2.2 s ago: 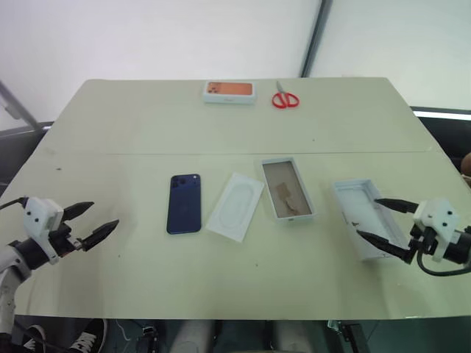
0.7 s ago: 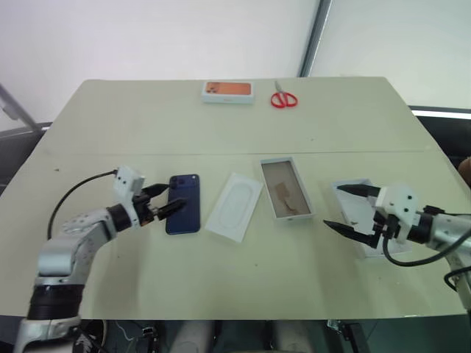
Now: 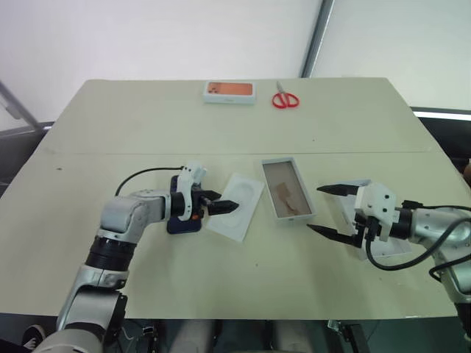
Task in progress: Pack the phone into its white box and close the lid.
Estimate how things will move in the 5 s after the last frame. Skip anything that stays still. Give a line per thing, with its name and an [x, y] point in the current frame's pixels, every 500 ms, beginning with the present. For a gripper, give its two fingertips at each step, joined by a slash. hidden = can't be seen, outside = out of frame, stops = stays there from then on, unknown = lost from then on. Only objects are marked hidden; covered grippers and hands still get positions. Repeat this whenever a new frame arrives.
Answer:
white insert tray: [235, 207] [240, 213] [244, 220] [235, 204] [231, 175] [239, 177] [250, 187] [261, 197] [258, 198] [256, 199] [255, 199]
white box base with brown interior: [287, 189] [292, 190] [297, 190] [297, 190] [280, 192] [270, 195] [264, 197] [258, 200] stops
left gripper: [222, 196]/[239, 205] [226, 202]/[240, 206] [230, 210]/[236, 210] [222, 197]/[226, 197] [217, 172]/[221, 171] [226, 173]/[230, 172] [238, 181]/[242, 180] [250, 188]/[255, 188] [238, 183]/[248, 182] [220, 176]/[234, 176] [198, 168]/[217, 178]
right gripper: [316, 189]/[306, 224] [315, 186]/[304, 221] [313, 183]/[302, 218] [298, 200]/[293, 226] [270, 215]/[267, 225] [275, 212]/[271, 223] [289, 203]/[283, 222] [303, 195]/[294, 221] [293, 185]/[283, 210] [281, 171]/[270, 195] [257, 188]/[254, 197]

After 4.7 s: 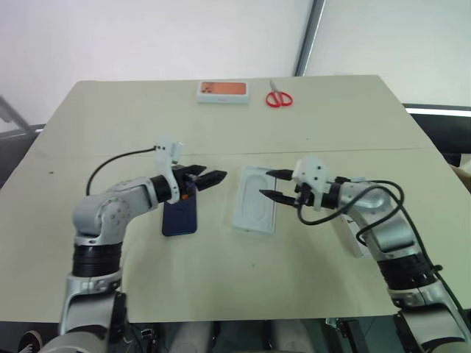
dark blue phone: [180, 204] [180, 204] [180, 204] [179, 204] [178, 204] [178, 204] [179, 204] [184, 204] [187, 199] [191, 197] [190, 192]
left gripper: [207, 168]/[227, 173] [191, 168]/[211, 181] [185, 170]/[204, 183] [180, 174]/[199, 186] [175, 177]/[194, 189] [167, 190]/[178, 194] [165, 199]/[172, 197] [179, 200]/[188, 196] [186, 200]/[197, 195] [187, 207]/[192, 204] [188, 201]/[193, 198]
right gripper: [265, 173]/[258, 190] [252, 198]/[251, 202] [256, 197]/[256, 198] [268, 187]/[268, 188] [280, 177]/[279, 178] [238, 190]/[238, 192] [205, 204]/[205, 206] [201, 204]/[201, 206] [202, 204]/[202, 207] [205, 203]/[205, 205] [218, 207]/[217, 219]

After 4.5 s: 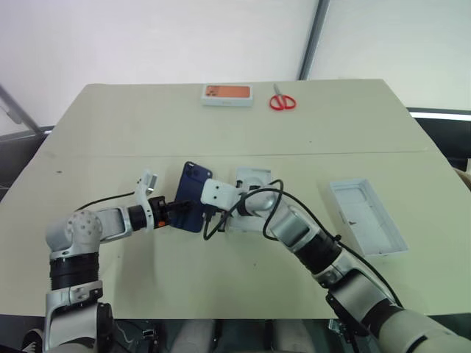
dark blue phone: [191, 197] [190, 192] [188, 187] [188, 183] [193, 181] [195, 182] [196, 180] [201, 179] [214, 193] [221, 200] [227, 205]
white insert tray: [250, 199] [249, 198] [249, 198] [248, 197] [249, 198] [247, 198] [239, 200] [228, 205] stops
white box base with brown interior: [250, 200] [249, 200] [249, 199] [248, 199] [249, 199] [247, 200] [239, 202] [228, 206] stops
left gripper: [187, 207]/[192, 204] [188, 201]/[193, 198] [189, 195]/[194, 192] [191, 189]/[195, 186] [194, 188]/[199, 185] [197, 188]/[201, 185] [198, 188]/[202, 185] [203, 186]/[207, 183] [216, 201]/[221, 198] [222, 203]/[230, 196] [227, 211]/[237, 207]
right gripper: [205, 203]/[205, 205] [218, 207]/[217, 219] [231, 211]/[229, 233] [242, 216]/[240, 241] [241, 219]/[239, 235] [240, 220]/[239, 233] [233, 222]/[231, 234] [225, 219]/[223, 246] [259, 202]/[255, 232] [266, 196]/[261, 226] [262, 196]/[256, 224]

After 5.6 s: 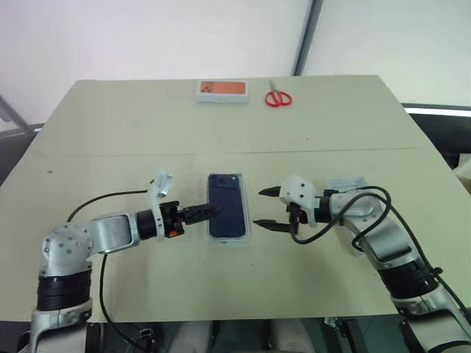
dark blue phone: [226, 206] [225, 207] [228, 207] [255, 210] [287, 218] [286, 218] [283, 217] stops
white insert tray: [227, 207] [227, 207] [229, 207] [255, 211] [288, 218] [287, 218] [284, 217] stops
white box base with brown interior: [227, 208] [227, 209] [229, 209] [255, 212] [288, 219] [287, 219] [284, 218] stops
white box lid with blue phone picture: [363, 215] [363, 215] [363, 215] [374, 222] [374, 222] [372, 221] [370, 219] [369, 218] [369, 218] [367, 217] [321, 193]
left gripper: [215, 211]/[224, 208] [189, 209]/[196, 210] [207, 209]/[208, 210] [234, 210]/[235, 210] [264, 218]/[266, 218] [262, 218]/[263, 218] [224, 189]/[239, 204] [221, 181]/[230, 209] [220, 193]/[226, 226] [222, 192]/[230, 225] [214, 181]/[225, 210]
right gripper: [258, 193]/[252, 221] [258, 196]/[255, 210] [249, 204]/[248, 206] [276, 212]/[276, 214] [308, 217]/[308, 219] [308, 219]/[308, 221] [341, 193]/[325, 216] [358, 216]/[331, 229] [362, 221]/[333, 232] [347, 226]/[344, 233] [308, 202]/[305, 205]

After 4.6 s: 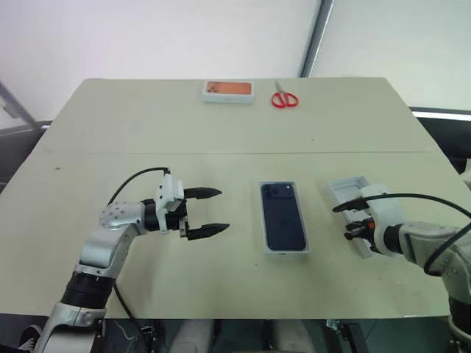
white box lid with blue phone picture: [367, 216] [310, 187] [259, 169] [239, 196] [243, 208] [260, 211] [271, 217] [274, 217] [280, 216] [286, 214] [286, 214]
left gripper: [222, 192]/[230, 225] [212, 179]/[224, 206] [204, 169]/[219, 192] [210, 178]/[223, 196] [231, 202]/[233, 203] [252, 206]/[255, 207] [267, 204]/[269, 205] [245, 212]/[247, 213] [252, 212]/[255, 213] [258, 205]/[260, 206] [259, 204]/[260, 205]
right gripper: [347, 226]/[344, 233] [299, 196]/[296, 198] [256, 178]/[252, 175] [237, 201]/[232, 199] [240, 207]/[235, 206] [266, 199]/[261, 196] [309, 181]/[306, 179] [296, 193]/[295, 194] [298, 198]/[297, 199] [305, 197]/[304, 199] [305, 203]/[305, 205]

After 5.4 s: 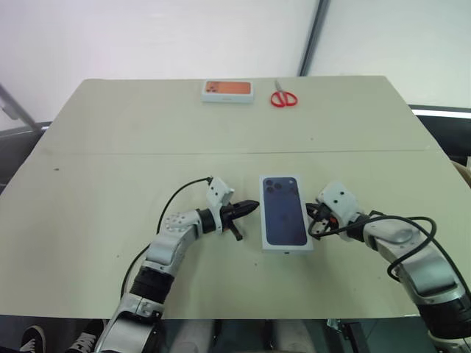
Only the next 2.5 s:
left gripper: [258, 202]/[260, 204] [253, 199]/[255, 201] [266, 176]/[269, 178] [268, 206]/[269, 207] [266, 192]/[269, 193] [277, 199]/[279, 200]
right gripper: [305, 204]/[304, 206] [316, 200]/[315, 201] [297, 178]/[297, 179] [288, 213]/[287, 214] [294, 185]/[293, 187] [291, 195]/[290, 196]

